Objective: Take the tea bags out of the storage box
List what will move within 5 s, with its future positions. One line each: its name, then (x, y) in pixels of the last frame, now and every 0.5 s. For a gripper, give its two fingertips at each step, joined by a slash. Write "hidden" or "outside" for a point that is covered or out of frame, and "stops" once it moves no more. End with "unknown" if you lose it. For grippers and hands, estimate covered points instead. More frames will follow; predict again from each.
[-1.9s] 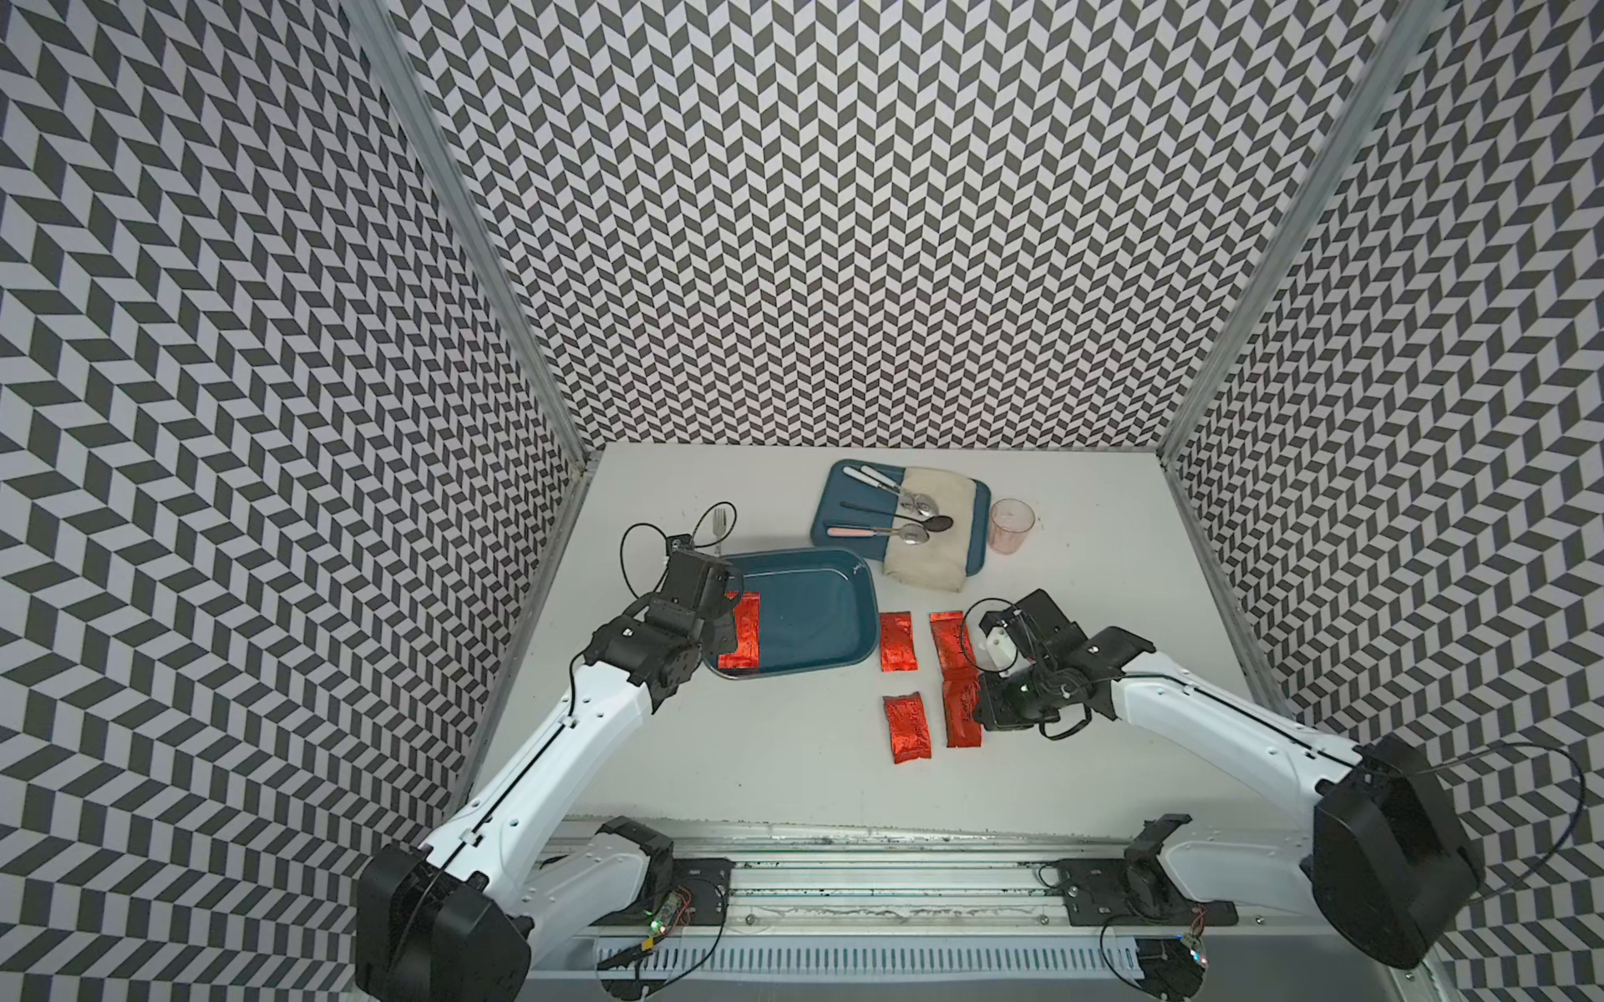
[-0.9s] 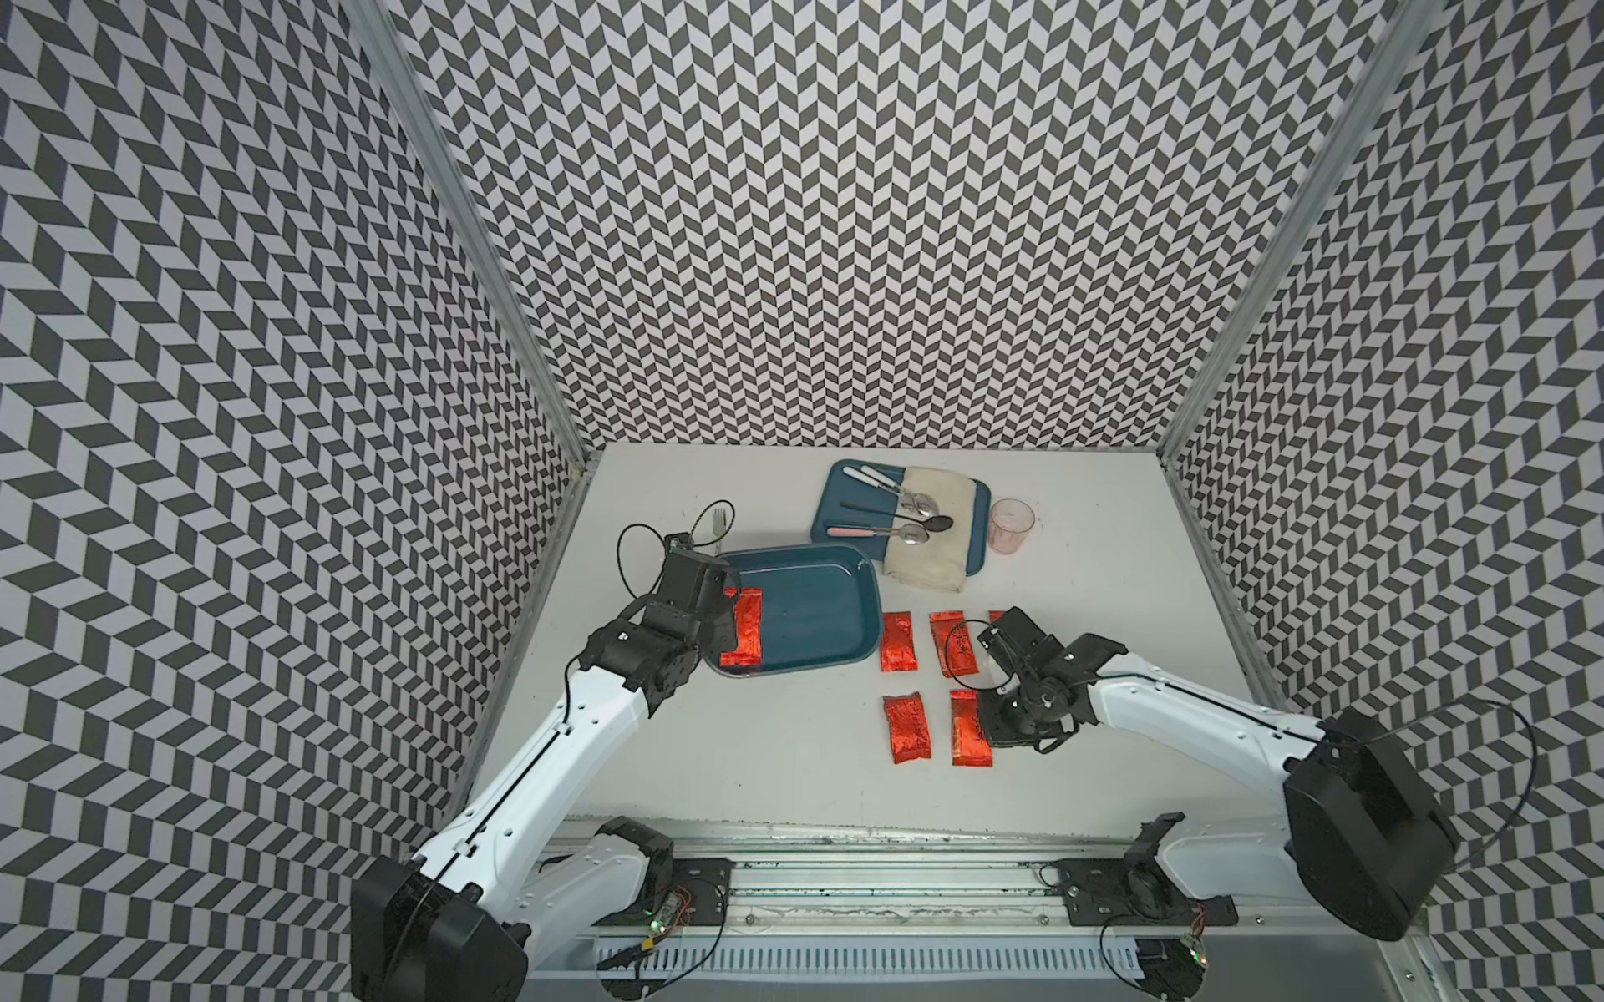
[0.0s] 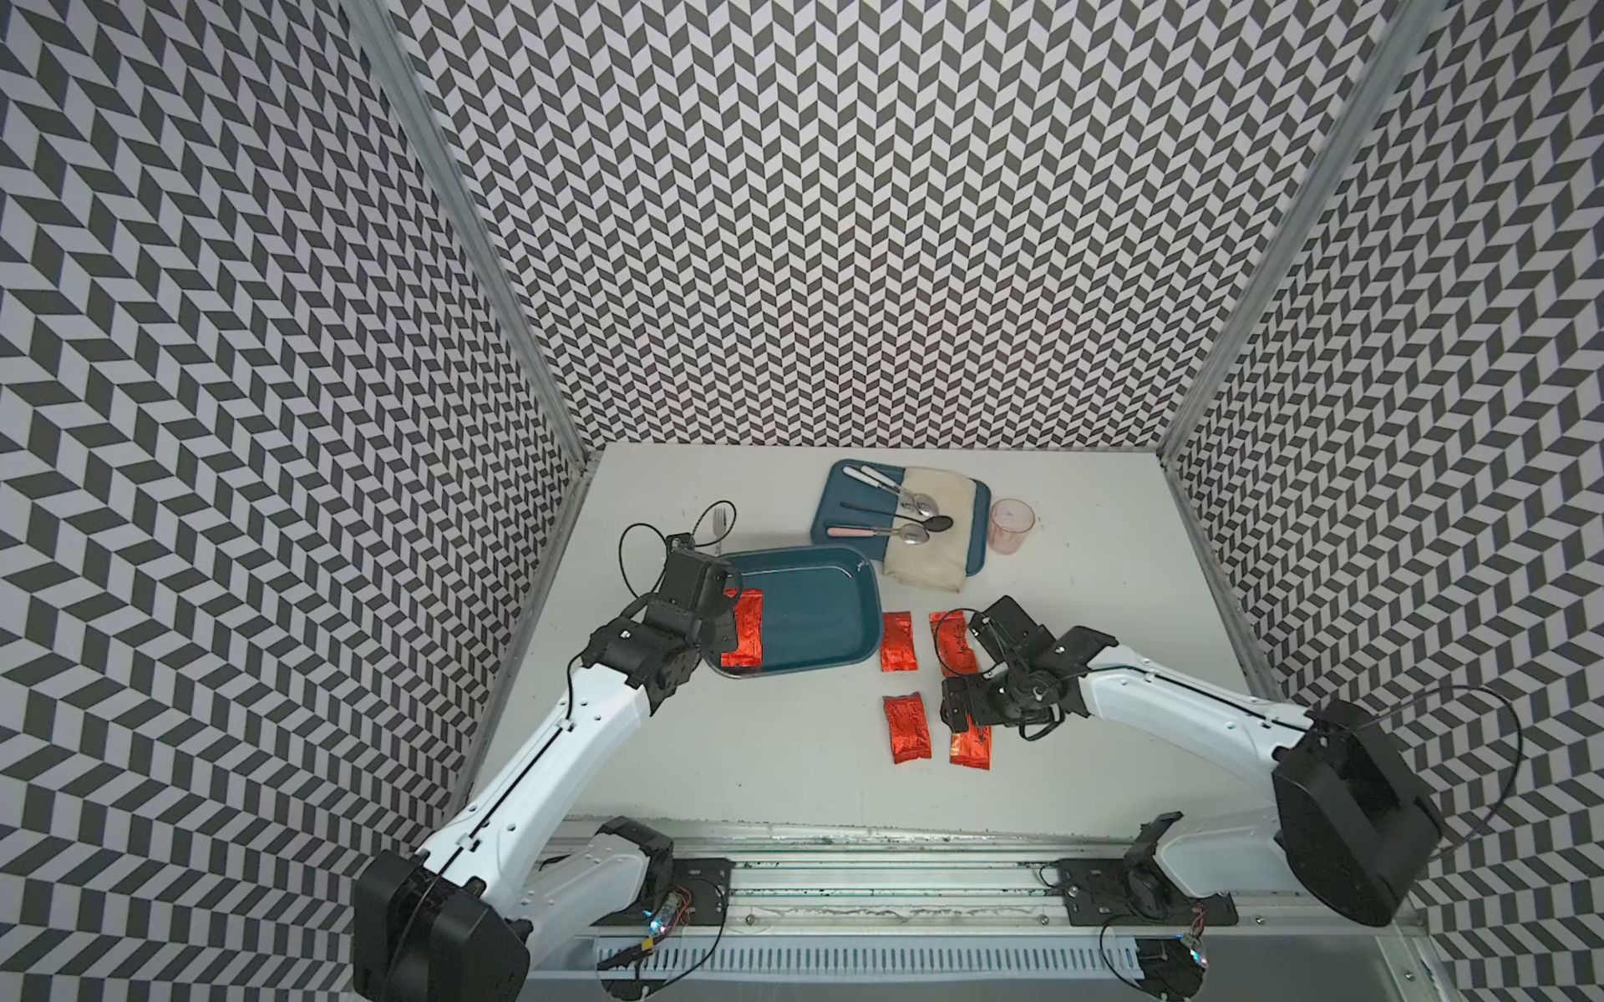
robot's right gripper: (942, 717)/(1002, 711) (942, 733)/(995, 721) (945, 738)/(989, 722) (952, 738)/(997, 720) (933, 713)/(985, 699) (942, 716)/(988, 707) (952, 717)/(990, 710) (947, 705)/(998, 695) (839, 639)/(863, 631) (758, 649)/(779, 644) (744, 627)/(762, 622)

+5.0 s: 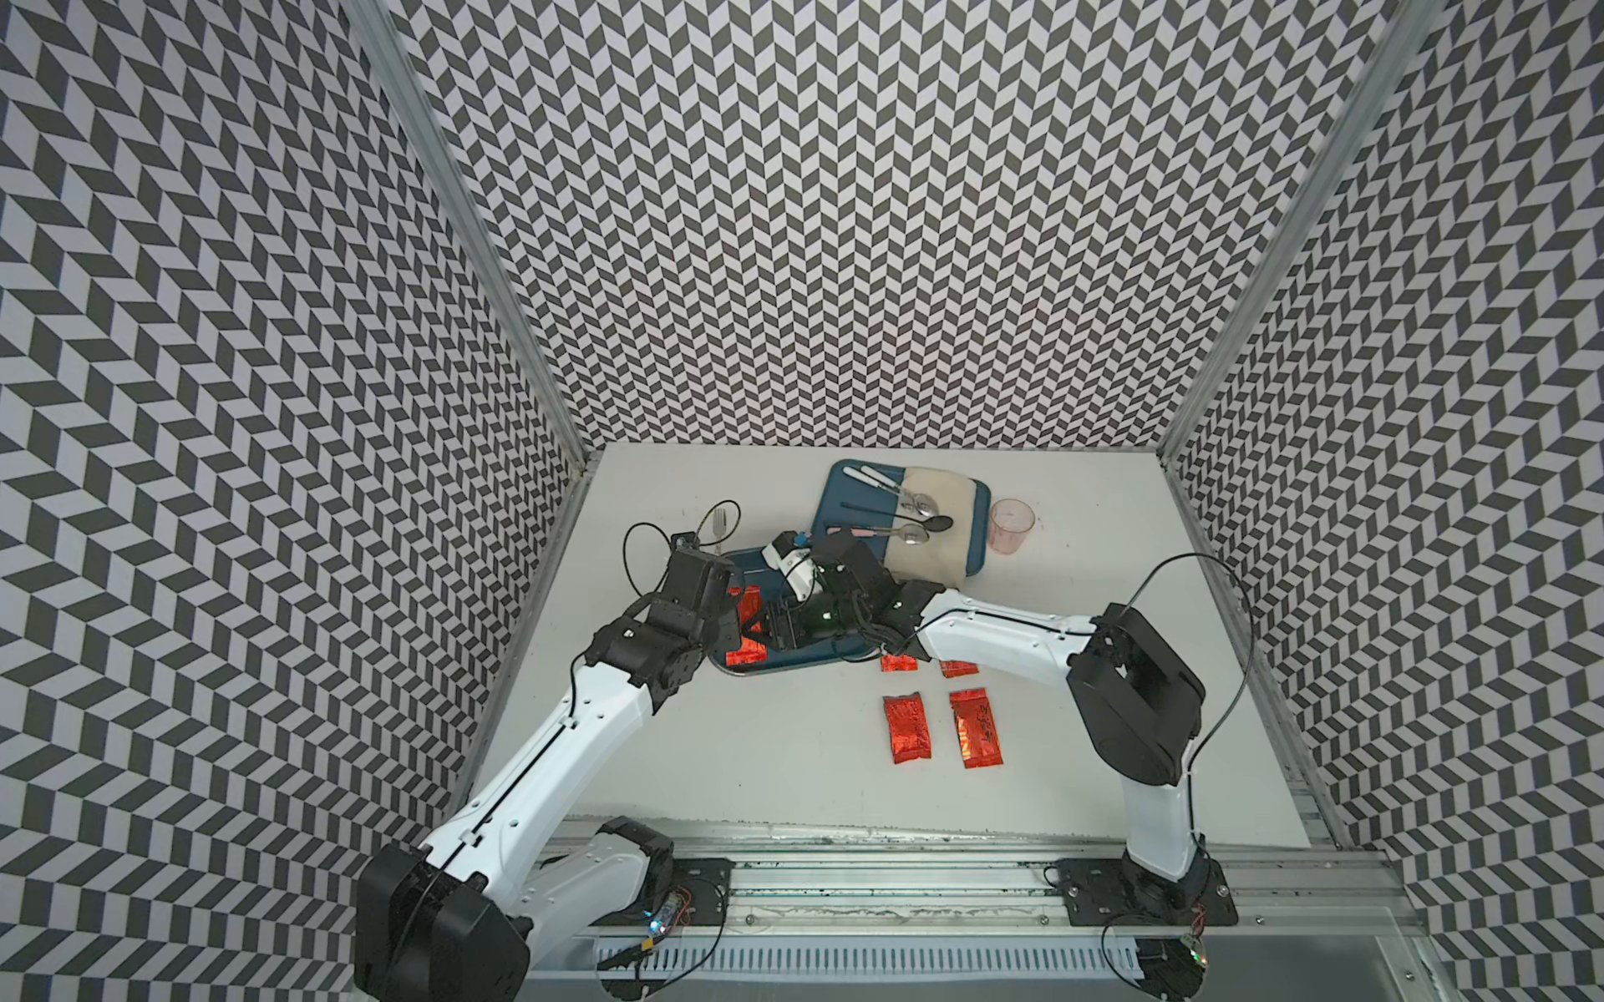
red tea bag: (747, 626) (739, 621) (759, 604) (938, 569) (991, 618) (1017, 665) (1018, 695) (1022, 707) stops
robot's right gripper: (744, 627)/(762, 622) (746, 625)/(752, 623) (766, 611)/(766, 611) (947, 558)/(949, 558) (1002, 620)/(1003, 620) (1026, 674)/(1027, 674) (1025, 690)/(1026, 690) (1030, 722)/(1031, 722) (1040, 720)/(1042, 720) (1030, 718)/(1062, 718) (1001, 711)/(1053, 709)

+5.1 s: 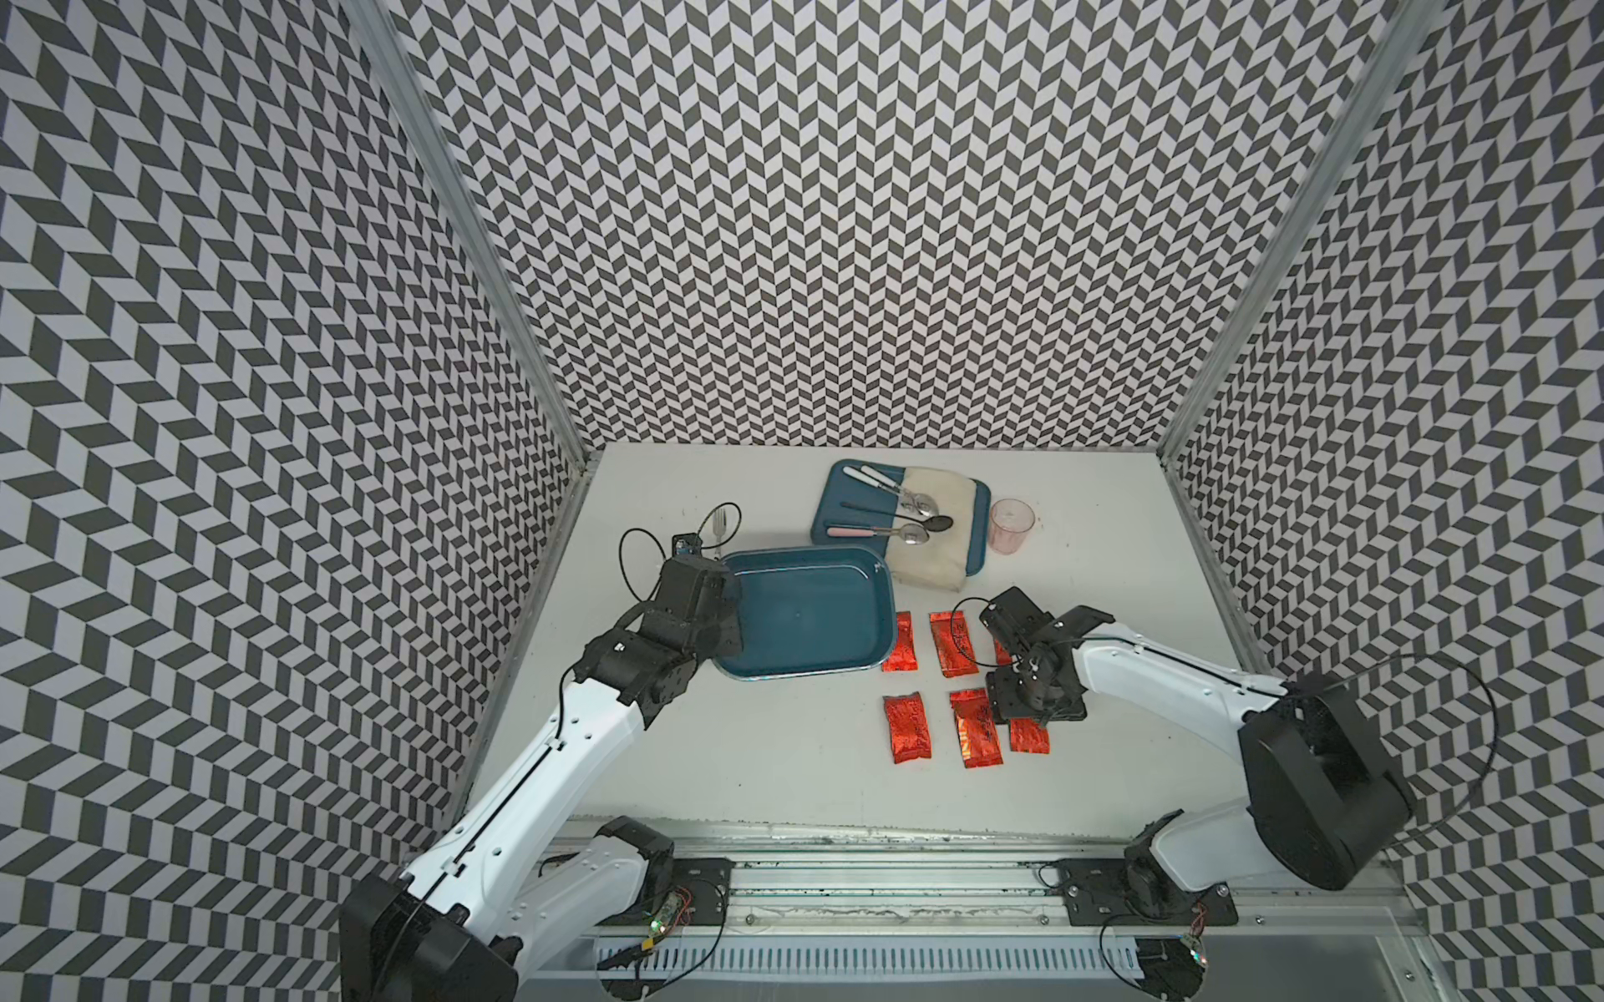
teal storage box: (805, 611) (805, 611) (805, 611) (805, 611) (802, 635) (789, 666) stops
robot's left gripper: (715, 614)/(719, 614) (714, 614)/(718, 614) (714, 614)/(718, 613) (713, 614)/(718, 613) (722, 636)/(726, 635) (713, 703)/(717, 701) (696, 712)/(741, 681) (652, 585)/(713, 555) (648, 594)/(712, 582) (636, 584)/(700, 577) (647, 574)/(709, 572)
robot's right gripper: (1000, 711)/(1052, 709) (1005, 711)/(1051, 709) (1009, 712)/(1052, 710) (1005, 703)/(1053, 700) (998, 641)/(1047, 639) (987, 644)/(1035, 641) (985, 641)/(1042, 636) (1021, 576)/(1090, 578) (1083, 611)/(1152, 629) (1077, 585)/(1142, 599) (1072, 564)/(1136, 574)

